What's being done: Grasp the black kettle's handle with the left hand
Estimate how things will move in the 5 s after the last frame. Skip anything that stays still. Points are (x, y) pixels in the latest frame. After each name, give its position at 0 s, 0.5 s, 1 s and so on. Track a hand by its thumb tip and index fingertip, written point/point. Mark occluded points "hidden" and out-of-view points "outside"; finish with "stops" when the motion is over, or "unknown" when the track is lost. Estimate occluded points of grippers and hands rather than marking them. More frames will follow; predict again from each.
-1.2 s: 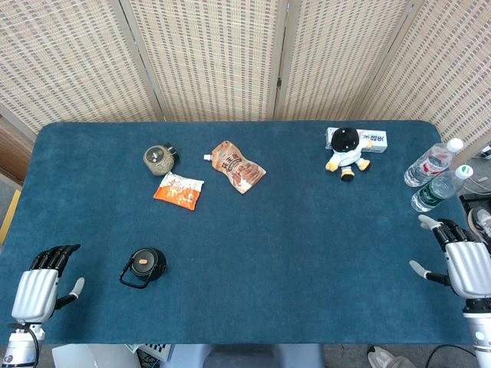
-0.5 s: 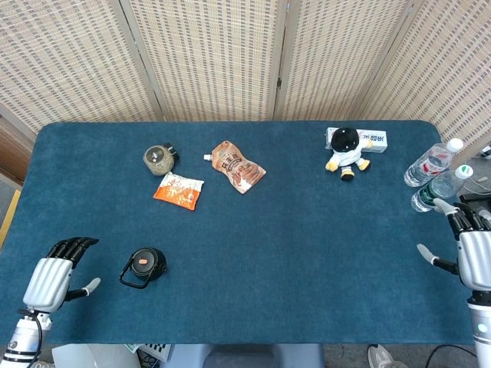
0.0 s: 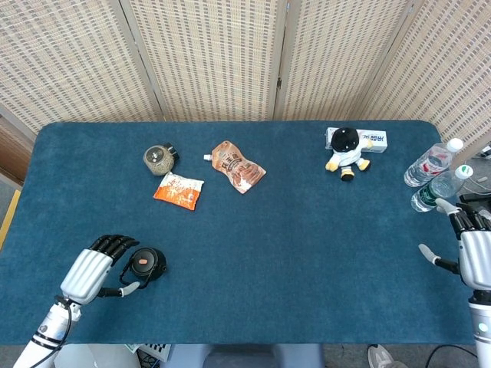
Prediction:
left robot hand: (139, 284)/(139, 243) (156, 285)/(163, 247) (153, 284)/(164, 247) (146, 282)/(154, 248) (138, 281)/(140, 251) (137, 287)/(137, 258) (134, 286)/(133, 258) (132, 287)/(130, 259) (133, 289)/(131, 261) (135, 293)/(133, 266) (139, 296)/(136, 271)
right robot hand: (420, 245)/(437, 200) (426, 249)/(443, 204) (428, 250)/(445, 205) (427, 251)/(445, 206) (426, 251)/(443, 207) (427, 248)/(447, 203) (427, 249)/(447, 204) stops

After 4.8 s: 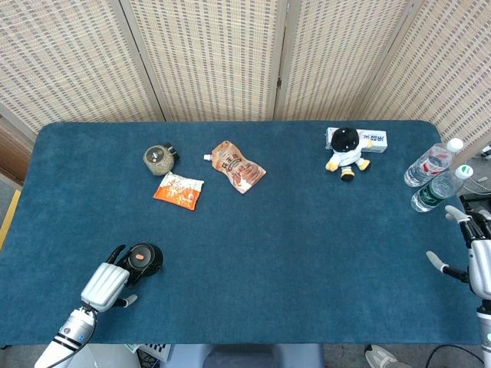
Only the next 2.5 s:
black kettle: (143, 261) (143, 265) (140, 272) (136, 272) (132, 268) (130, 266)
left robot hand: (137, 297)/(134, 270) (143, 295)/(138, 272) (153, 281)/(137, 265) (150, 273)/(130, 260) (145, 263)/(127, 255) (137, 258)/(125, 254)

